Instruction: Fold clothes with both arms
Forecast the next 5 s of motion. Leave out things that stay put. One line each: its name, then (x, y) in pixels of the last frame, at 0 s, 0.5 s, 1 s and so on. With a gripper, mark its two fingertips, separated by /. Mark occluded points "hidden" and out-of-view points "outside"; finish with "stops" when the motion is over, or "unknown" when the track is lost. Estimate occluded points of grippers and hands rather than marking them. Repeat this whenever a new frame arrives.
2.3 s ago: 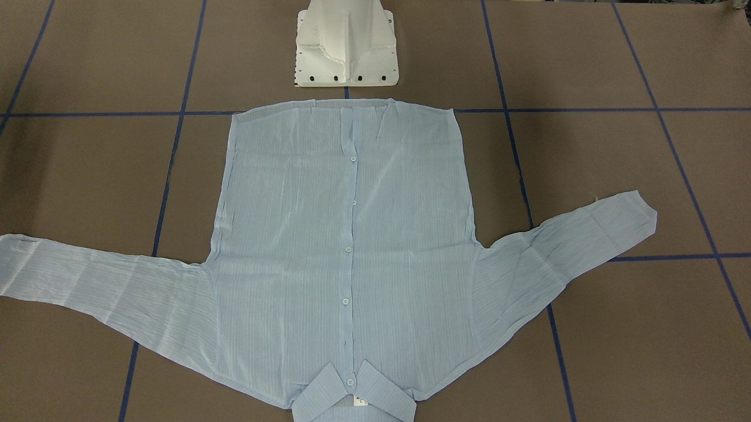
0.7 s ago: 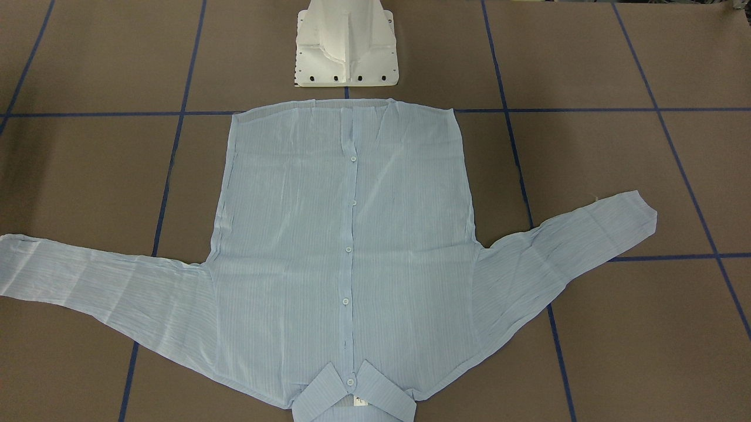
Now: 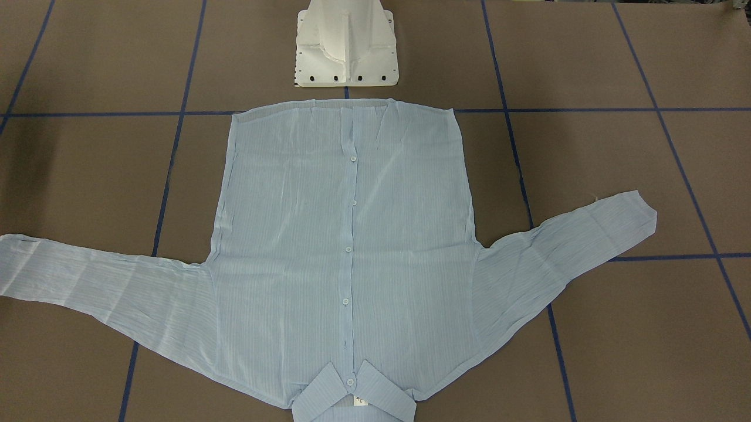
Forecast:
light blue button-up shirt: (343, 258) (343, 258) (343, 258) (343, 258) (343, 258) (343, 258) (341, 258) (339, 257) (341, 257) (350, 258) (358, 259)
robot's right gripper: outside outside outside (7, 245)/outside (18, 248)/outside (25, 246)/outside (22, 244)/outside (16, 242)/(11, 240) (19, 243)/(18, 242) (87, 248)/(85, 247) (237, 251)/(235, 251)

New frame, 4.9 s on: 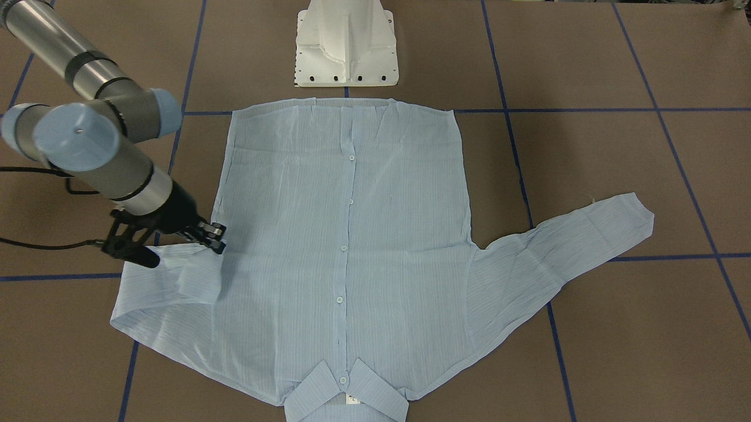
robot's left gripper: outside outside outside outside outside/(726, 171) (723, 201)/(683, 194) (690, 208)/(655, 203) (670, 214)/(637, 210) (659, 214)/(630, 211) (651, 216)/(633, 213) (620, 217)/(620, 217)
robot's right gripper: (220, 250)/(219, 250) (328, 255)/(326, 255) (366, 258)/(364, 257) (389, 260)/(380, 257) (424, 252)/(387, 241) (400, 250)/(359, 236) (333, 254)/(295, 238) (318, 257)/(281, 240) (315, 257)/(278, 240) (316, 255)/(279, 239) (305, 248)/(268, 233)

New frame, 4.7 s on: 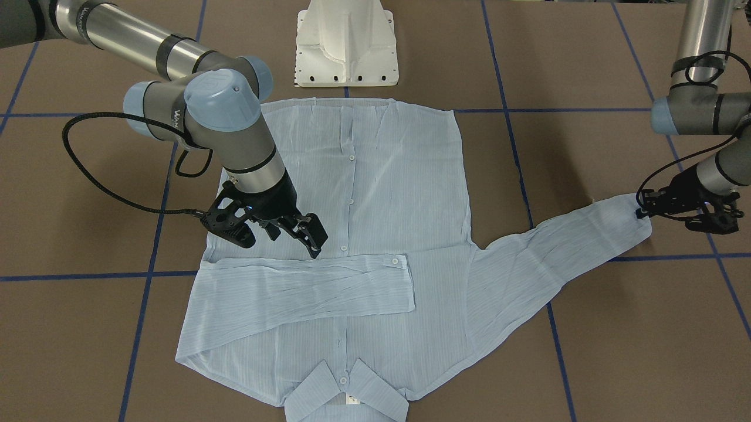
light blue button-up shirt: (365, 259) (361, 260) (354, 260) (344, 259) stops
robot's left gripper: (641, 216)/(635, 215) (607, 222)/(607, 222) (498, 225)/(497, 225) (357, 225)/(357, 225) (297, 223)/(294, 223) (301, 211)/(264, 208) (364, 198)/(324, 191) (425, 216)/(385, 206) (430, 219)/(391, 211) stops
robot's right gripper: (315, 254)/(278, 238) (296, 248)/(260, 233) (245, 249)/(208, 235) (196, 251)/(159, 236) (185, 248)/(148, 234) (198, 240)/(162, 226) (255, 188)/(223, 176) (264, 141)/(235, 129) (253, 130)/(226, 118) (248, 126)/(228, 116) (245, 123)/(231, 117)

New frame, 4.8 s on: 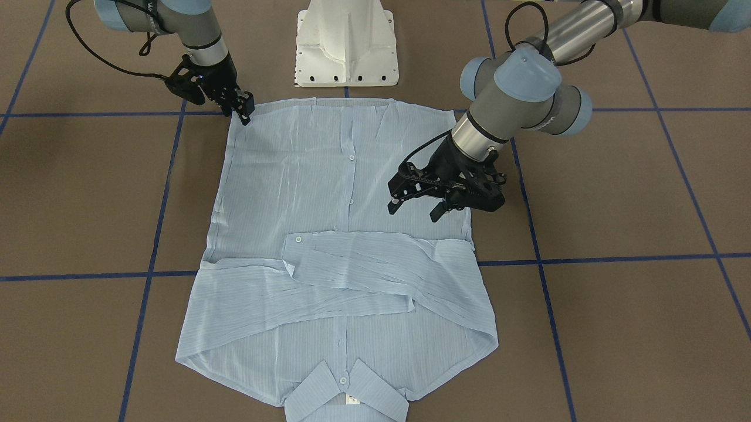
light blue button-up shirt: (340, 259) (340, 259) (340, 259) (340, 259) (340, 259) (340, 259) (339, 256) (338, 251) (336, 246) (336, 259) (337, 277)
robot's left gripper: (430, 220)/(391, 212) (429, 220)/(390, 212) (445, 199)/(408, 194) (472, 142)/(438, 140) (456, 119)/(427, 120) (450, 116)/(428, 118) (437, 117)/(437, 117) (433, 108)/(432, 108) (424, 74)/(424, 74) (438, 92)/(438, 92) (482, 175)/(481, 175)
robot's right gripper: (247, 124)/(230, 116) (238, 120)/(237, 119) (231, 113)/(231, 113) (227, 116)/(227, 116) (227, 116)/(227, 116) (229, 116)/(229, 116) (229, 116)/(229, 116) (229, 116)/(229, 116) (218, 97)/(218, 97) (196, 96)/(196, 96) (188, 151)/(187, 151)

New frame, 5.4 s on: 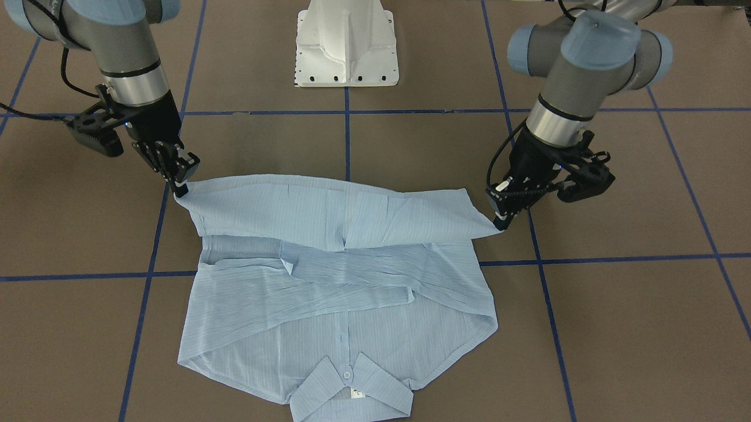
light blue button-up shirt: (338, 290) (337, 297) (337, 305) stops
robot's left gripper: (499, 231)/(499, 231) (497, 299)/(497, 299) (493, 339)/(492, 340) (498, 350)/(498, 350) (498, 350)/(498, 350) (498, 350)/(497, 350) (515, 344)/(487, 354) (528, 345)/(492, 358) (530, 344)/(494, 356) stops
robot's right gripper: (182, 197)/(182, 197) (182, 267)/(182, 267) (186, 318)/(186, 318) (185, 338)/(185, 338) (183, 339)/(183, 339) (181, 341)/(181, 340) (202, 346)/(171, 329) (199, 281)/(165, 265) (217, 238)/(189, 219) (222, 237)/(197, 219) (219, 236)/(206, 227)

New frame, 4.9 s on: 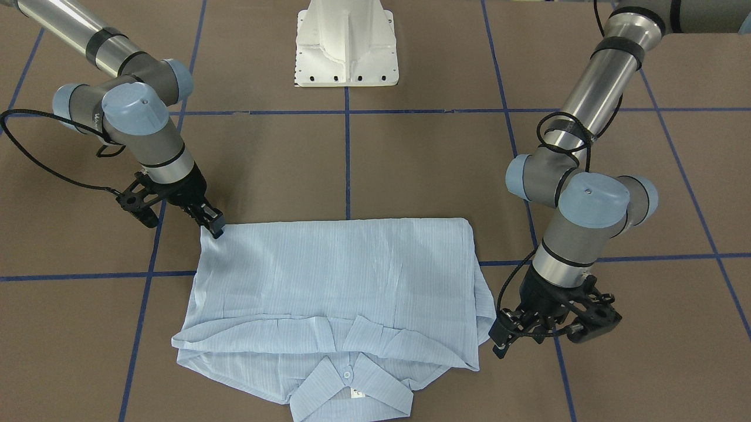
light blue button-up shirt: (336, 308) (336, 308) (316, 264) (295, 215) (283, 188) (283, 190) (283, 191) (287, 193) (316, 205) (335, 227) (353, 250)
robot's left gripper: (534, 341)/(498, 354) (535, 341)/(499, 354) (528, 338)/(491, 350) (513, 312)/(476, 317) (495, 247)/(462, 249) (449, 197)/(420, 203) (419, 186)/(393, 195) (411, 200)/(398, 204) (445, 246)/(444, 246) (473, 344)/(473, 344) (471, 374)/(470, 375)
robot's right gripper: (220, 237)/(205, 225) (218, 225)/(217, 225) (206, 169)/(206, 169) (223, 90)/(223, 90) (249, 44)/(238, 38) (236, 101)/(212, 83) (208, 172)/(183, 155) (204, 179)/(179, 163) (203, 180)/(179, 164) (204, 180)/(179, 163) (212, 180)/(187, 165)

